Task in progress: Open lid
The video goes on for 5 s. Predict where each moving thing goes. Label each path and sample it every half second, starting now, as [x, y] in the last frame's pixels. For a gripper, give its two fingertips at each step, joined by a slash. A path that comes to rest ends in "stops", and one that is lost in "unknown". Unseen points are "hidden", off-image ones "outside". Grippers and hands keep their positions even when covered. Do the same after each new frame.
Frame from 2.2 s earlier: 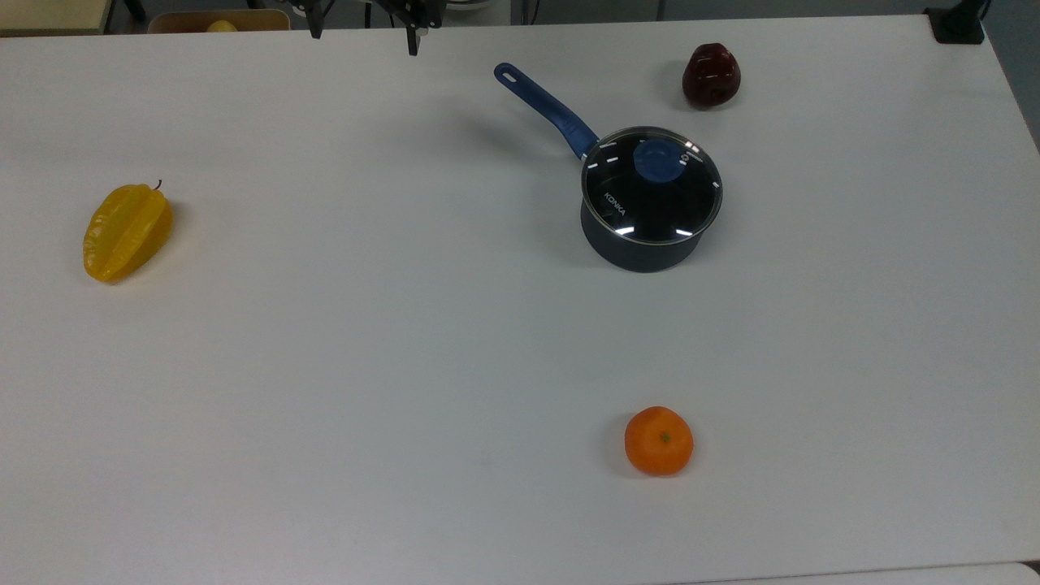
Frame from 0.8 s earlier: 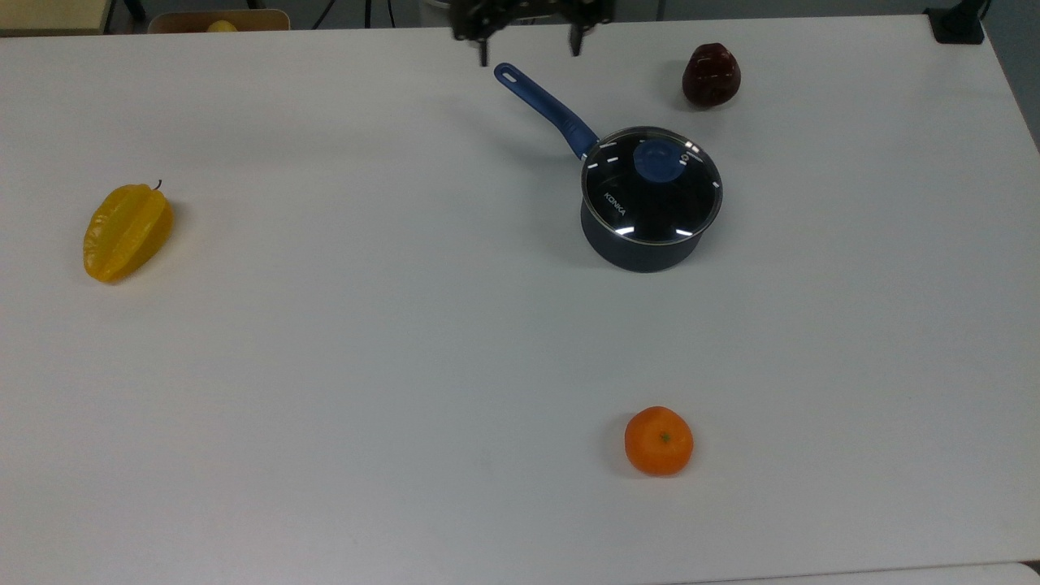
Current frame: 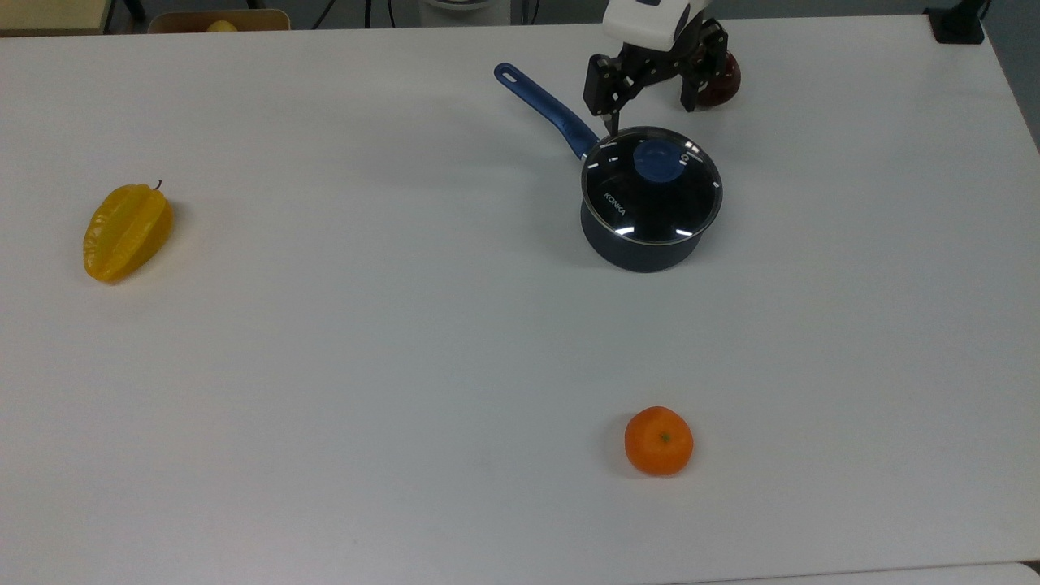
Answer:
glass lid with blue knob: [652, 185] [652, 185] [652, 185] [652, 185] [652, 185] [652, 185] [652, 185] [650, 186] [648, 188] [650, 182] [609, 184]
gripper: [618, 130]/[688, 108] [620, 148]/[691, 130] [621, 151]/[693, 137] [624, 163]/[690, 151] [630, 164]/[688, 154] [623, 166]/[685, 155] [626, 166]/[686, 155] [627, 167]/[685, 156] [635, 168]/[680, 160] [637, 162]/[684, 154] [622, 152]/[672, 146]

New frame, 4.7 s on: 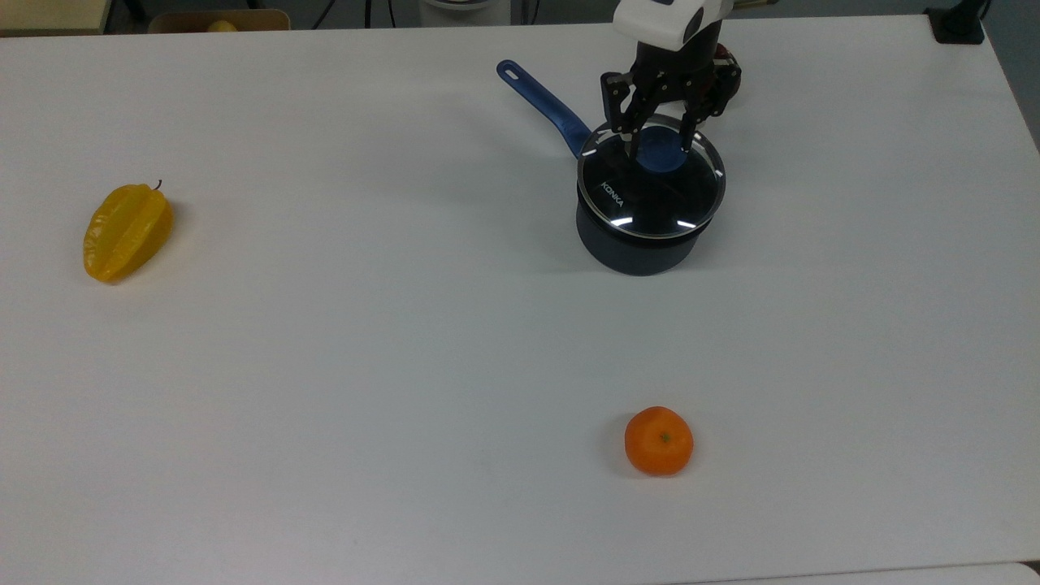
glass lid with blue knob: [652, 177] [580, 189] [487, 200] [402, 214] [376, 230] [377, 245] [383, 254] stops
gripper: [637, 153]/[685, 146] [587, 158]/[638, 155] [454, 175]/[507, 177] [369, 184]/[421, 189] [353, 207]/[403, 213] [353, 222]/[399, 228] [363, 233]/[408, 238] [363, 233]/[408, 238] [362, 228]/[413, 234] [349, 207]/[417, 217] [340, 140]/[416, 152]

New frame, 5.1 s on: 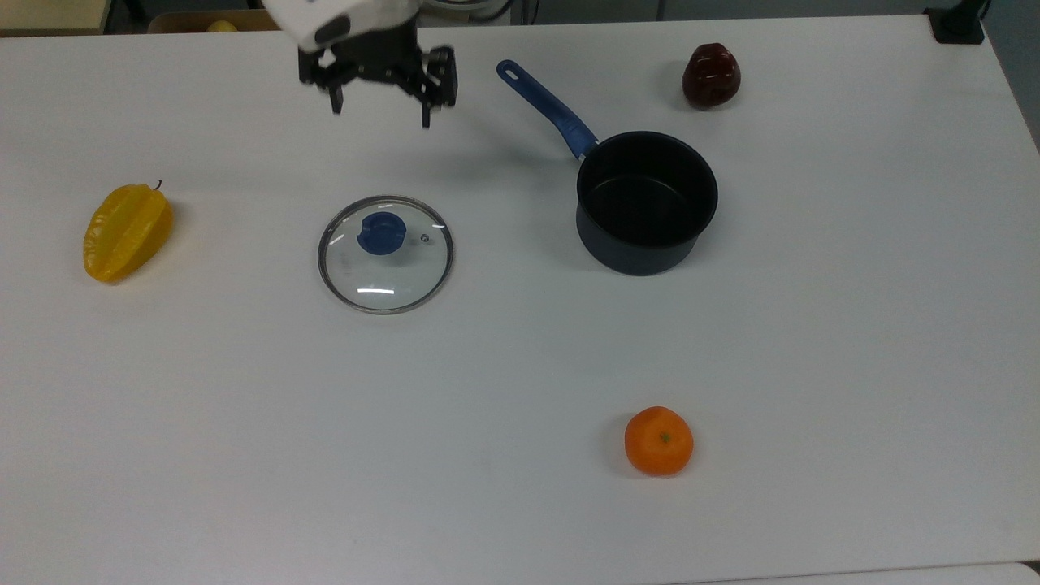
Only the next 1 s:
gripper: [342, 109]/[423, 122] [352, 16]/[439, 29] [326, 6]/[412, 20]

